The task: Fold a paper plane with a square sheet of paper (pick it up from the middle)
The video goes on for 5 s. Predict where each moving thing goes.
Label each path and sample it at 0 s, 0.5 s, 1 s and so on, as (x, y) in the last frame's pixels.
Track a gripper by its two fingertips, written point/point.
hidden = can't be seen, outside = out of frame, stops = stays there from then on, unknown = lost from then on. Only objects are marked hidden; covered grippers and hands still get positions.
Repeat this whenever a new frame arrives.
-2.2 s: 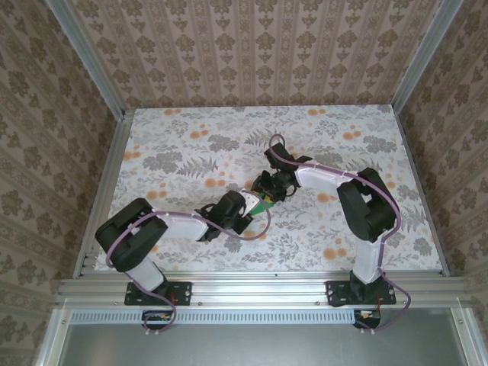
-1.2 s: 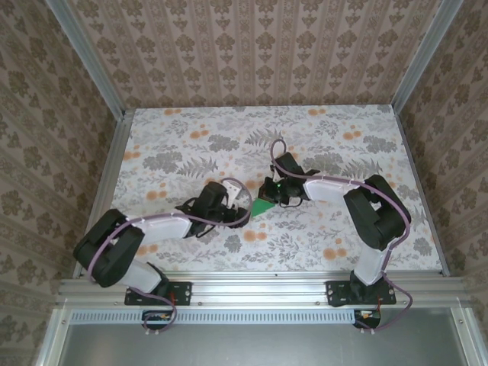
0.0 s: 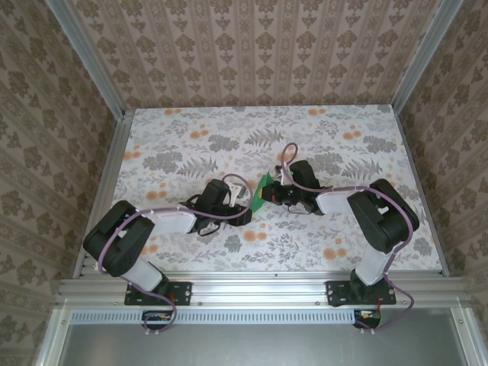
green folded paper: (263, 191) (264, 195) (265, 196) (265, 199) (266, 200) (267, 200) (268, 200) (269, 199) stops
robot's left gripper: (243, 213)/(251, 216) (242, 214)/(246, 216) (240, 215)/(247, 218) (240, 208)/(246, 208) (251, 205)/(255, 205) (257, 210)/(260, 210) (259, 211)/(261, 211) (254, 214)/(261, 216) (253, 222)/(258, 225) (252, 220)/(256, 223) (255, 223)/(256, 223)
robot's right gripper: (259, 195)/(259, 195) (260, 197)/(260, 197) (260, 199)/(260, 199) (263, 203)/(263, 203) (264, 206)/(265, 206) stops

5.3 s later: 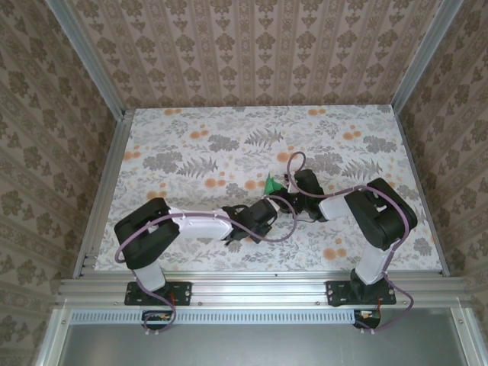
robot's left gripper: (259, 224)/(259, 224) (259, 223)/(259, 223) (248, 212)/(257, 217) (256, 213)/(261, 213) (264, 211)/(267, 211) (264, 214)/(267, 214) (265, 214)/(268, 214) (265, 212)/(269, 211) (266, 218)/(269, 218) (268, 221)/(271, 220) (258, 229)/(266, 230)

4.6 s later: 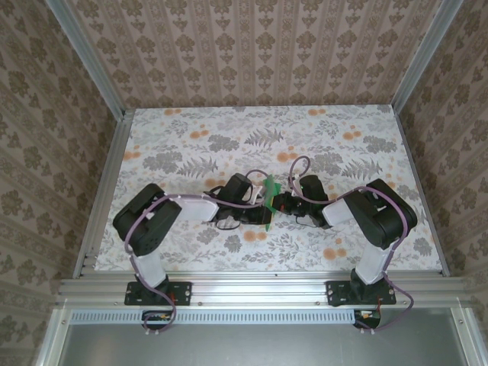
robot's left gripper: (268, 221)/(272, 221) (255, 228)/(263, 230) (262, 221)/(268, 223) (263, 225)/(266, 226) (260, 223)/(267, 225) (261, 223)/(264, 224) (261, 225)/(262, 225) (259, 223)/(267, 226) (262, 215)/(264, 215) (266, 218)/(266, 217) (268, 219)/(268, 219)

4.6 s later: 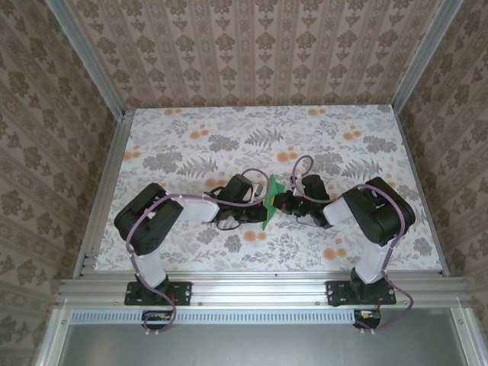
robot's left gripper: (266, 218)/(267, 218) (269, 220)/(269, 220) (269, 221)/(271, 221) (271, 222)/(274, 222) (274, 226)/(277, 226) (273, 227)/(276, 227) (273, 228)/(276, 228) (273, 231)/(276, 231) (271, 216)/(274, 216) (272, 227)/(274, 227) (273, 226)/(275, 227)

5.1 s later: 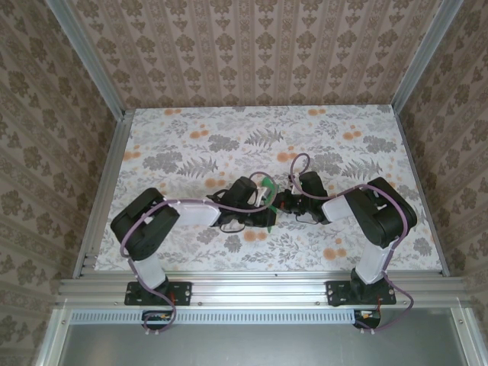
robot's left gripper: (272, 222)/(276, 222) (269, 222)/(271, 222) (270, 223)/(272, 223) (271, 223)/(272, 223) (271, 223)/(272, 223) (271, 223)/(272, 223) (266, 210)/(268, 210) (266, 194)/(268, 194) (263, 197)/(265, 197) (263, 196)/(267, 194) (257, 187)/(262, 185)
robot's right gripper: (272, 203)/(272, 203) (272, 203)/(272, 203) (272, 202)/(273, 203) (286, 201)/(289, 202) (277, 205)/(277, 205) stops

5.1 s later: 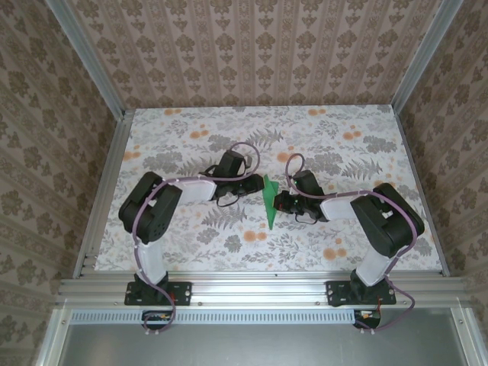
robot's left gripper: (258, 187)/(262, 186) (260, 184)/(264, 183) (261, 185)/(267, 184) (267, 188)/(271, 187) (269, 196)/(271, 196) (270, 197)/(272, 197) (270, 195)/(272, 195) (271, 196)/(273, 196) (271, 195)/(274, 195) (276, 200)/(279, 200) (275, 203)/(278, 203)
robot's right gripper: (274, 204)/(275, 204) (275, 204)/(275, 204) (275, 203)/(275, 204) (275, 203)/(275, 203) (278, 202)/(278, 203) (280, 195)/(286, 197) (279, 199)/(282, 200) (272, 212)/(273, 213) (275, 216)/(275, 217) stops

